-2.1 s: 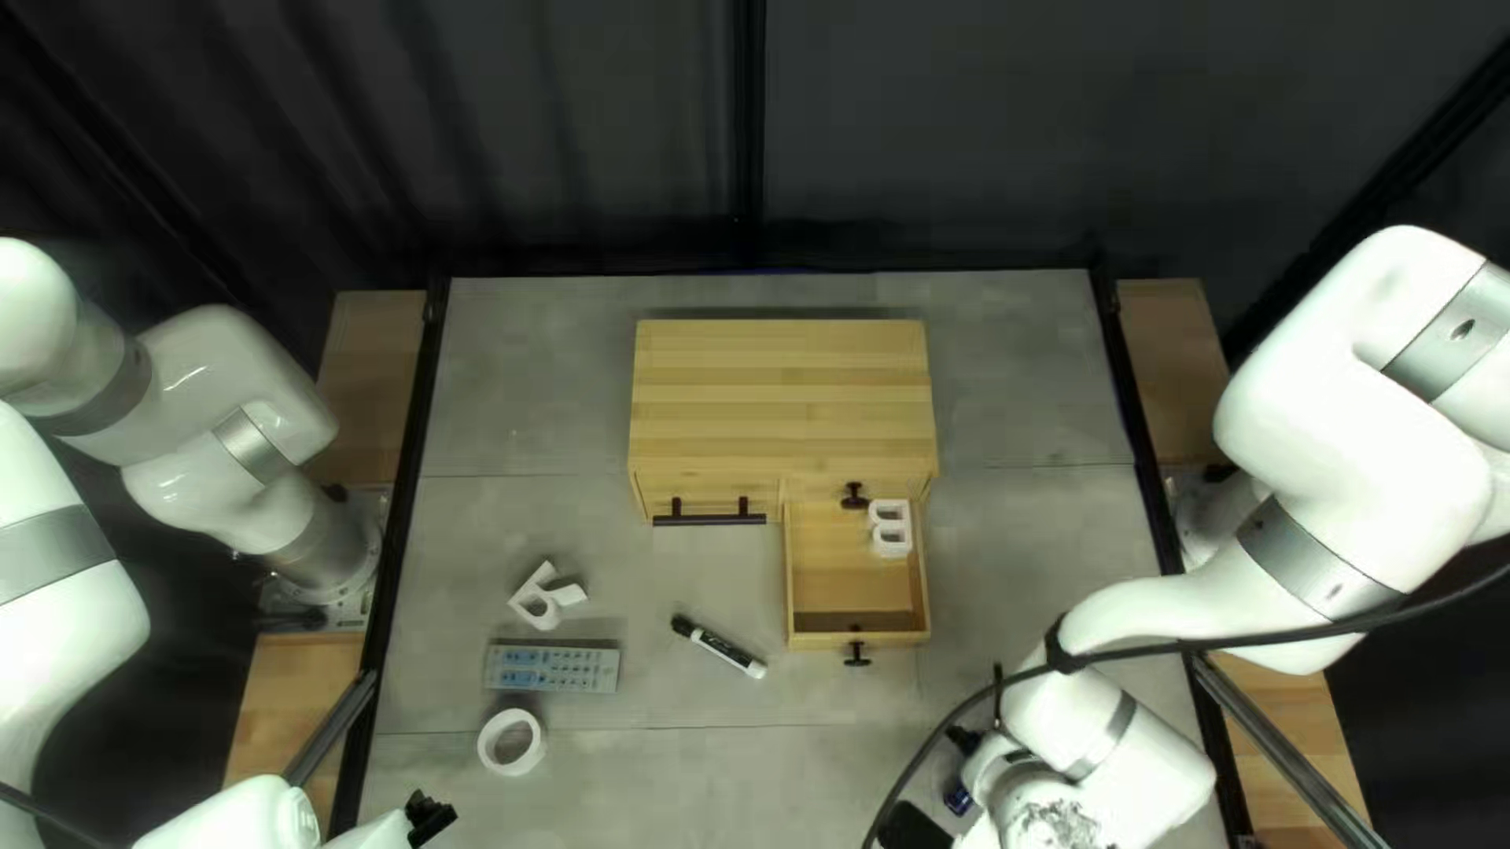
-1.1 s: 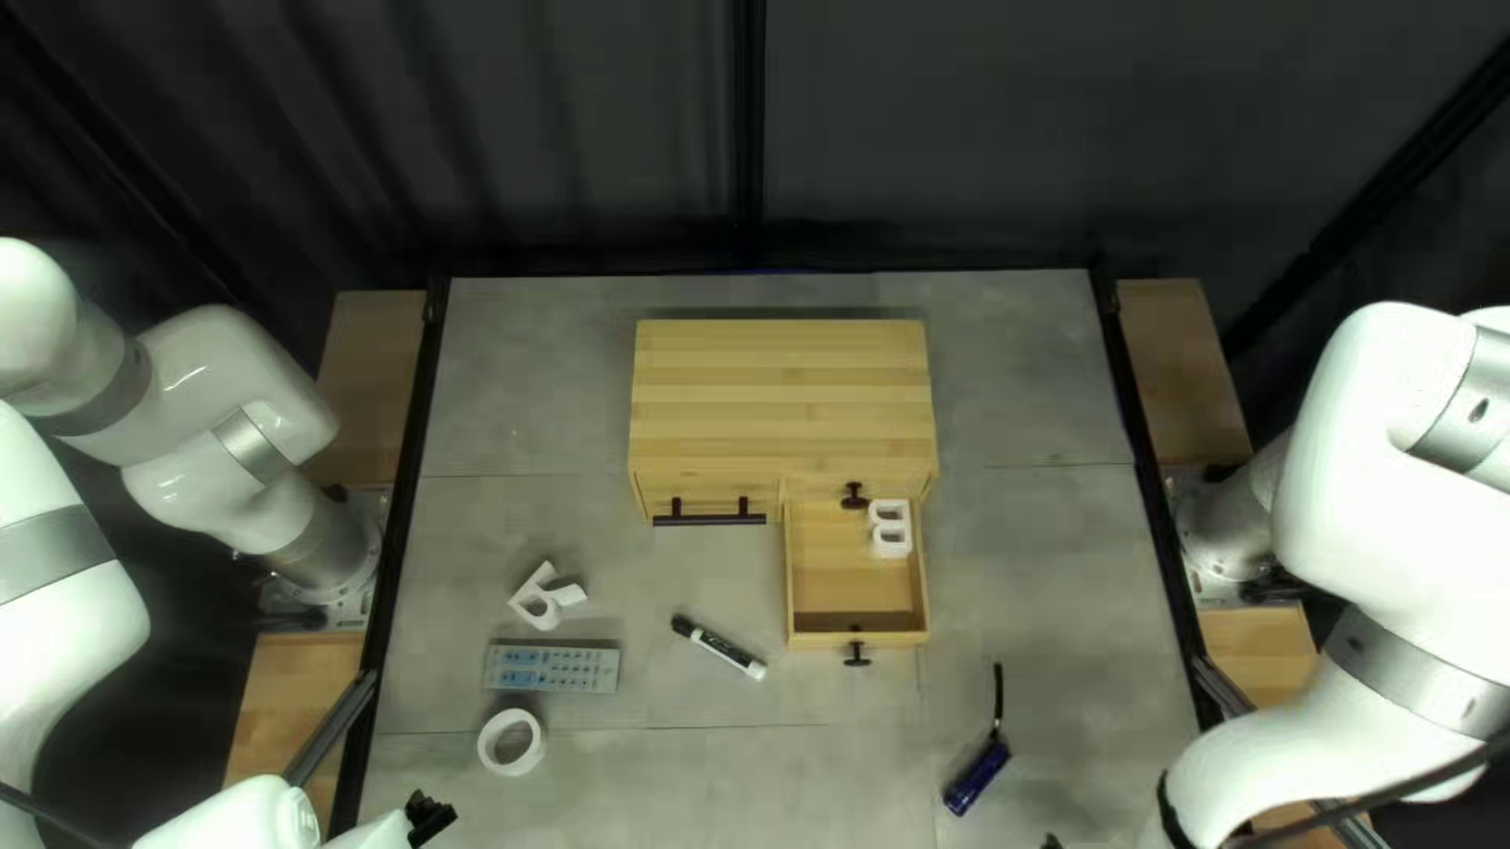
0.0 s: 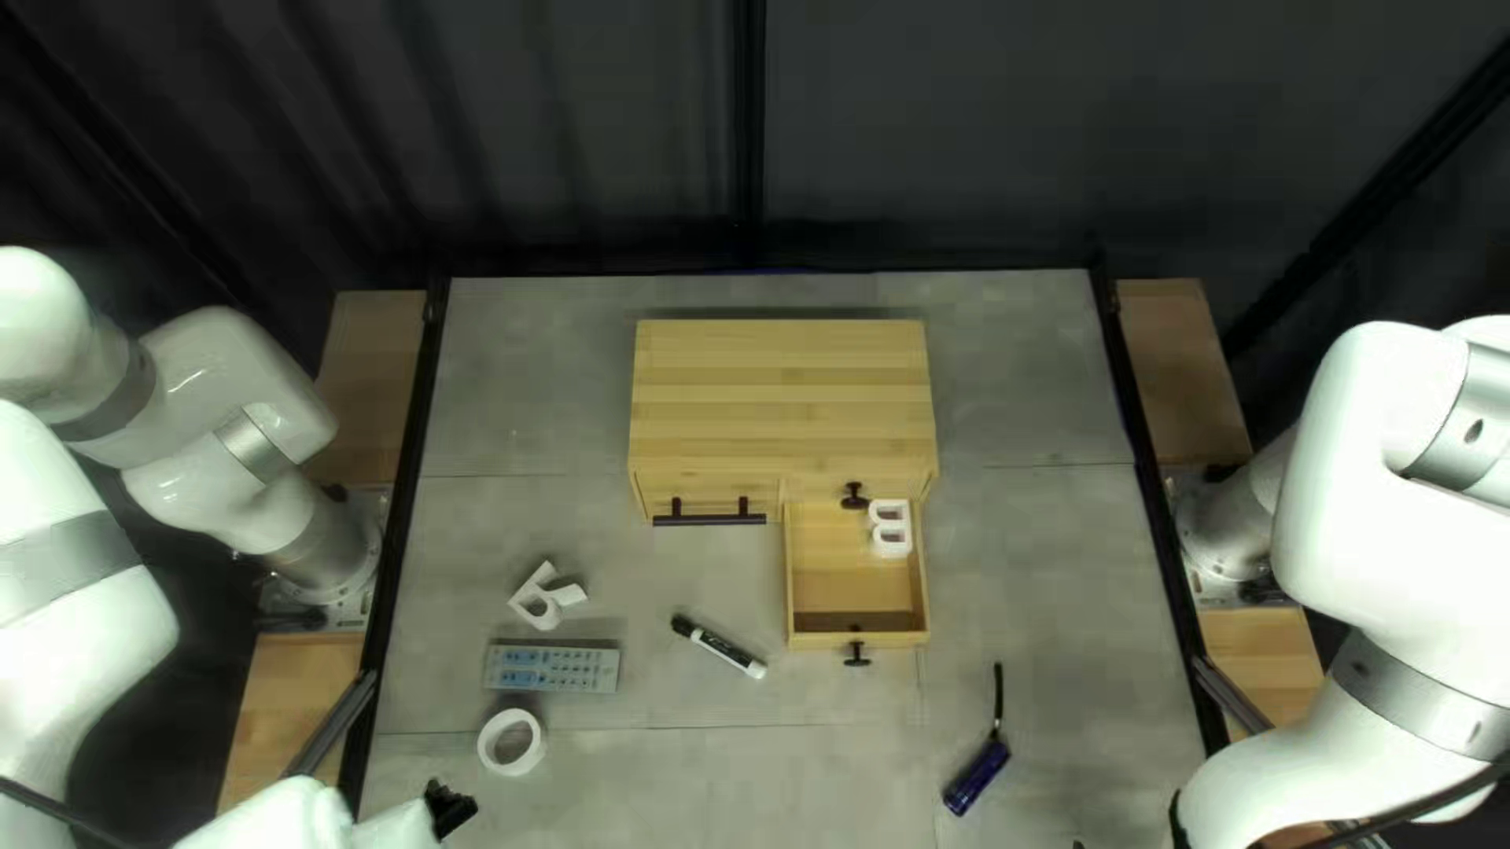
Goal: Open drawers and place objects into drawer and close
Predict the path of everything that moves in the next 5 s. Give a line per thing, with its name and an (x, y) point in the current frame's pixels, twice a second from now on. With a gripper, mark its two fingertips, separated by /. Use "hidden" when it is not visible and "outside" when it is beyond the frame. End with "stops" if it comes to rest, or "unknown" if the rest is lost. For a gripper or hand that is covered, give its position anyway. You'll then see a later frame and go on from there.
left gripper: (434, 783)/(474, 807) (493, 767)/(533, 795) (422, 800)/(524, 804) (446, 775)/(543, 792) (460, 756)/(552, 777) (458, 738)/(547, 757) (460, 738)/(550, 757) (463, 731)/(552, 752) (467, 722)/(552, 743) (487, 725)/(553, 744) (561, 695)/(626, 709)

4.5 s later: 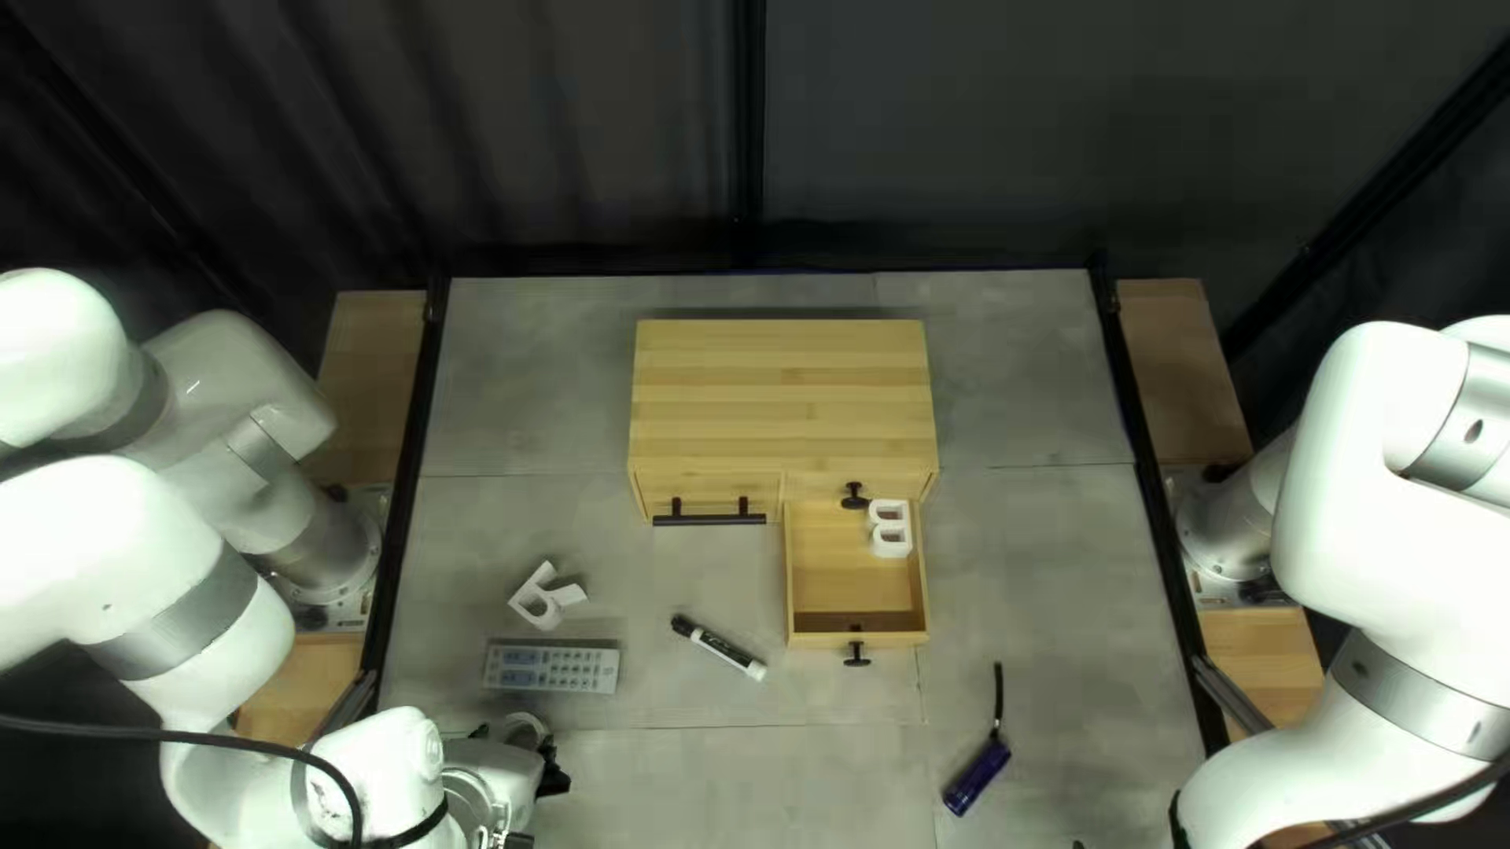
white tape roll: (514, 743) hidden hidden hidden hidden (801, 608) (826, 585) (840, 582) (845, 582) hidden hidden
left gripper: (484, 726)/(550, 745) (558, 696)/(623, 711) (632, 666)/(696, 676) (700, 639)/(766, 647) (741, 629)/(819, 641) (780, 603)/(862, 619) (807, 582)/(892, 597) (817, 578)/(894, 590) stops

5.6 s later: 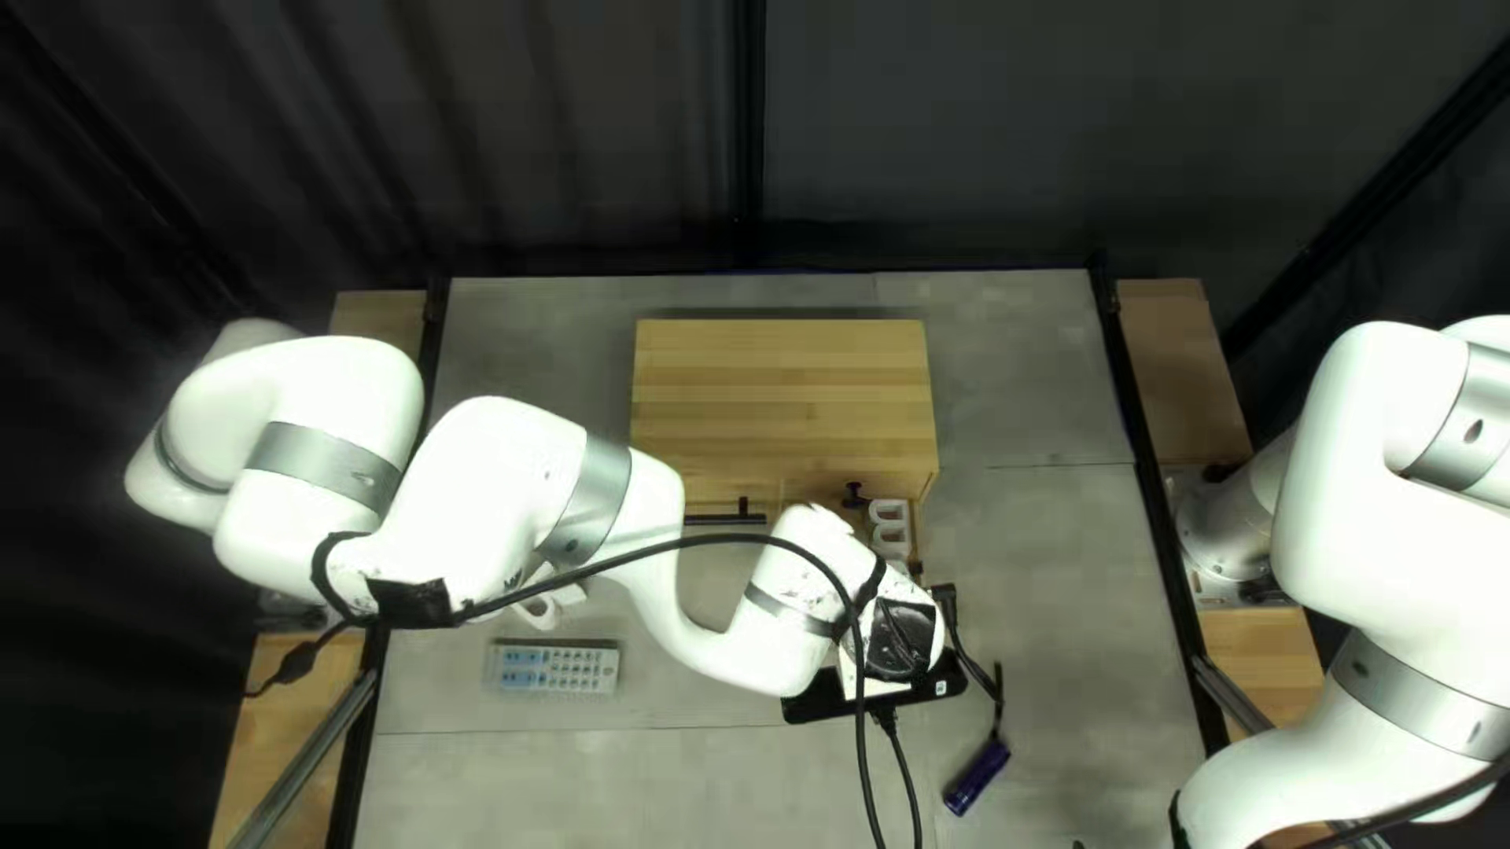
left gripper: (826, 573)/(897, 578) (818, 568)/(898, 571) (797, 577)/(881, 581) (738, 633)/(808, 645) (678, 689)/(735, 708) (618, 735)/(665, 760) (556, 743)/(603, 764) (517, 751)/(563, 771) (495, 769)/(537, 791) (474, 785)/(512, 811) (474, 785)/(512, 811)
right gripper: (1071, 847)/(1078, 840) (1071, 847)/(1078, 840) (1071, 847)/(1078, 840) (1071, 847)/(1078, 840) (1071, 847)/(1078, 840) (1071, 847)/(1078, 840) (1071, 847)/(1078, 840) (1065, 846)/(1073, 835) (1033, 841)/(1049, 813) (1000, 831)/(1024, 787) (926, 687)/(961, 662)

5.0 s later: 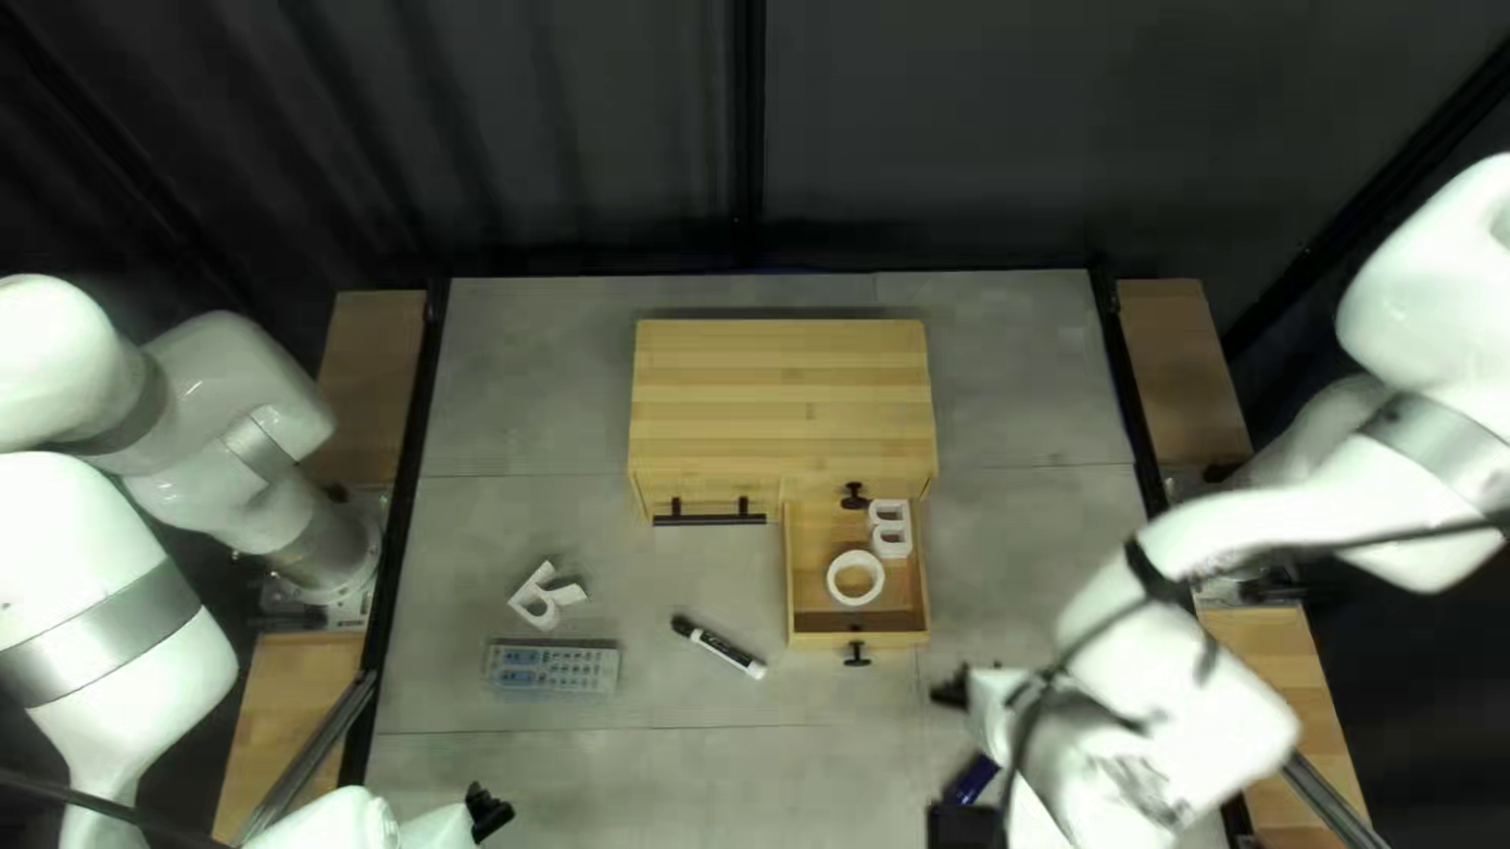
right gripper: (930, 693)/(965, 667) (886, 612)/(913, 599) (880, 598)/(905, 589) (870, 591)/(892, 584) (855, 590)/(876, 583) (849, 587)/(870, 585) (848, 581)/(868, 585) (847, 575)/(866, 585) (848, 570)/(867, 581) stops

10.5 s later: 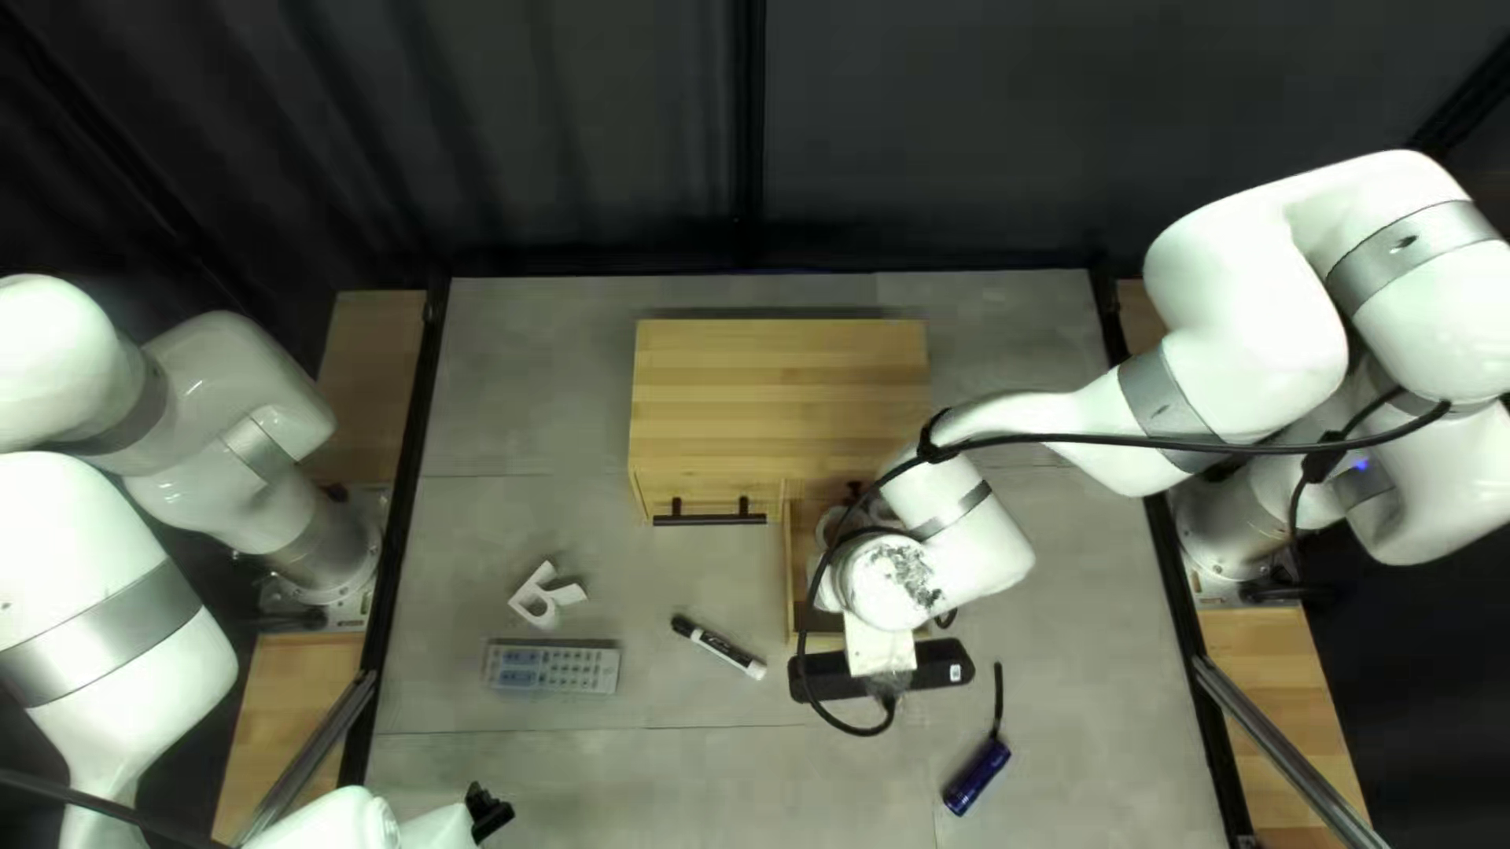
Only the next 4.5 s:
right gripper: (840, 568)/(861, 566) (839, 558)/(860, 556) (848, 570)/(869, 567) (890, 615)/(914, 608) (962, 693)/(991, 676) (1036, 757)/(1059, 734) (1049, 744)/(1076, 731) (1052, 728)/(1074, 720) (1071, 727)/(1094, 720) (1076, 733)/(1099, 726)

